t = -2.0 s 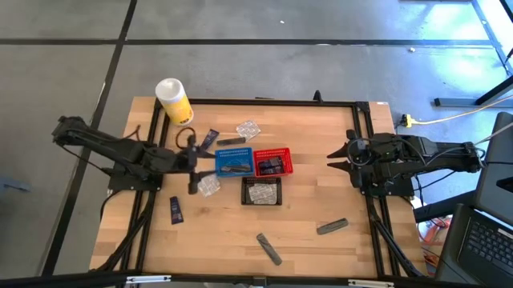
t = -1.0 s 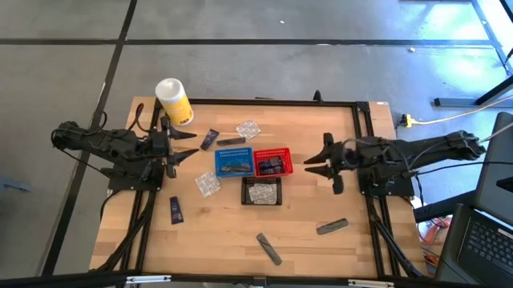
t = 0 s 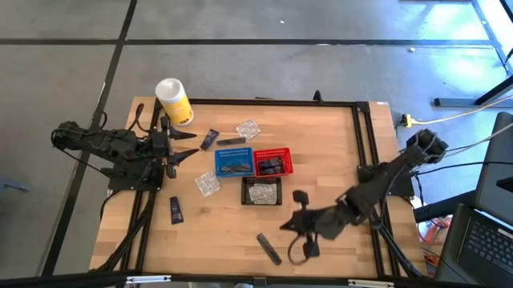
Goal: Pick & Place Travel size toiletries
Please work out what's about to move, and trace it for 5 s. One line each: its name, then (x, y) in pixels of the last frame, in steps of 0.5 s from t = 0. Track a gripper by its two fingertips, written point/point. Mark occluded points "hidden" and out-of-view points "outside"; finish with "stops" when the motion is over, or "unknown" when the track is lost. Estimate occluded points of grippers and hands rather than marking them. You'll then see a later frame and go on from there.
gray utility knife: (269, 249) (269, 249) (269, 248) (269, 248) (269, 247) (269, 241) stops
robot's left gripper: (197, 136)/(199, 149) (197, 136)/(199, 149) (197, 136)/(199, 149) (197, 136)/(199, 149) (197, 136)/(199, 149) (197, 136)/(199, 149) (197, 136)/(199, 149) (197, 136)/(199, 149) (202, 149)/(201, 162) (226, 191)/(223, 204) (234, 206)/(230, 218)
robot's right gripper: (281, 230)/(281, 229) (280, 257)/(280, 256) (279, 272)/(279, 271) (274, 272)/(274, 272) (277, 263)/(277, 263) (283, 247)/(283, 247) stops

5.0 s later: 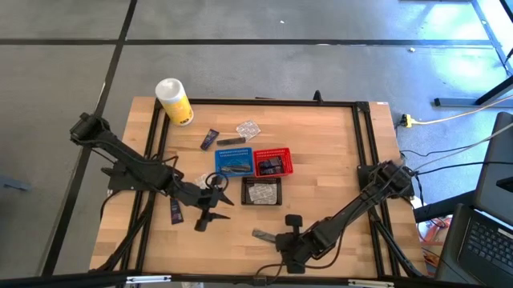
robot's left gripper: (234, 206)/(230, 218) (234, 206)/(230, 218) (234, 206)/(230, 218) (234, 206)/(230, 218) (234, 206)/(230, 218) (234, 206)/(230, 218) (235, 209)/(234, 220) (246, 226)/(247, 234) (247, 231)/(248, 239) (244, 223)/(247, 231) (253, 233)/(255, 241)

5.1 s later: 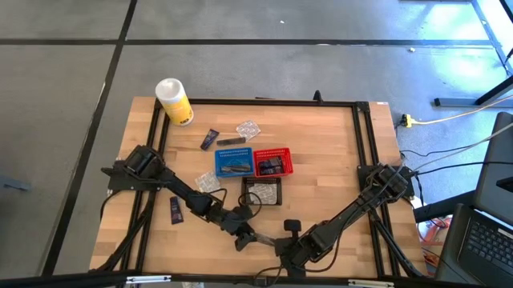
gray utility knife: (269, 241) (269, 241) (269, 241) (269, 241) (269, 240) (269, 240) (267, 233) (258, 202) (237, 168) (232, 162) (232, 162)
robot's left gripper: (252, 231)/(255, 239) (251, 231)/(254, 239) (252, 234)/(254, 240) (253, 235)/(254, 240) (255, 239)/(255, 240) (255, 240)/(255, 240) (255, 236)/(255, 236) (244, 200)/(244, 200) (226, 169)/(226, 169) (221, 166)/(221, 166) (221, 164)/(222, 164)

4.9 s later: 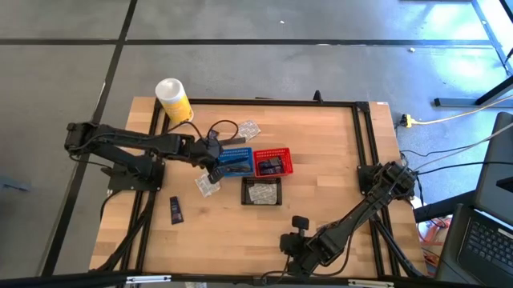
robot's left gripper: (222, 164)/(222, 164) (222, 163)/(223, 166) (221, 160)/(223, 167) (216, 165)/(217, 173) (216, 193)/(213, 201) (208, 180)/(206, 187) (204, 167)/(202, 176) stops
robot's right gripper: (284, 246)/(284, 243) (284, 246)/(284, 242) (284, 245)/(284, 243) (283, 245)/(283, 244) (281, 243)/(281, 243) (284, 238)/(284, 238) (290, 217)/(290, 217) (296, 214)/(296, 213) (302, 220)/(302, 220) (318, 215)/(318, 215) (330, 232)/(330, 232)

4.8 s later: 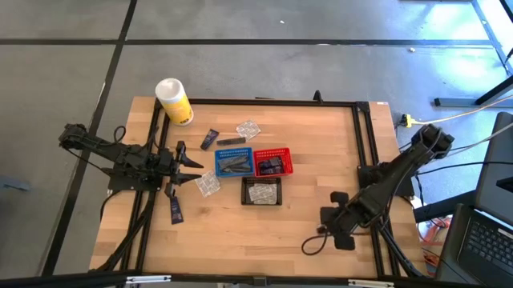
gray utility knife: (332, 226) hidden hidden hidden hidden hidden hidden hidden hidden (313, 223) (313, 223)
robot's right gripper: (332, 227)/(332, 227) (326, 232)/(326, 232) (320, 234)/(320, 234) (314, 230)/(314, 230) (324, 229)/(324, 229) (313, 237)/(313, 237) (302, 228)/(302, 228) (324, 220)/(324, 218) (324, 217)/(326, 209) (325, 206)/(327, 200) (322, 206)/(324, 201)

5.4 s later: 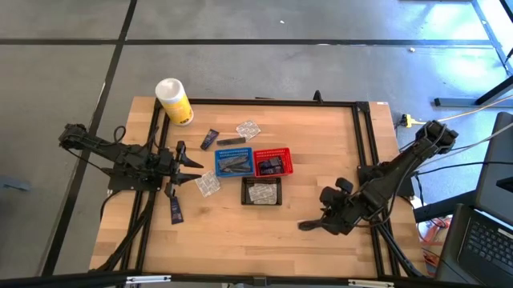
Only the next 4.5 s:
robot's right gripper: (321, 210)/(324, 203) (321, 221)/(323, 215) (321, 224)/(322, 216) (320, 224)/(322, 215) (321, 225)/(323, 218) (326, 224)/(327, 221) (329, 224)/(329, 224) (330, 220)/(330, 220) (328, 218)/(328, 218) (325, 222)/(325, 222)

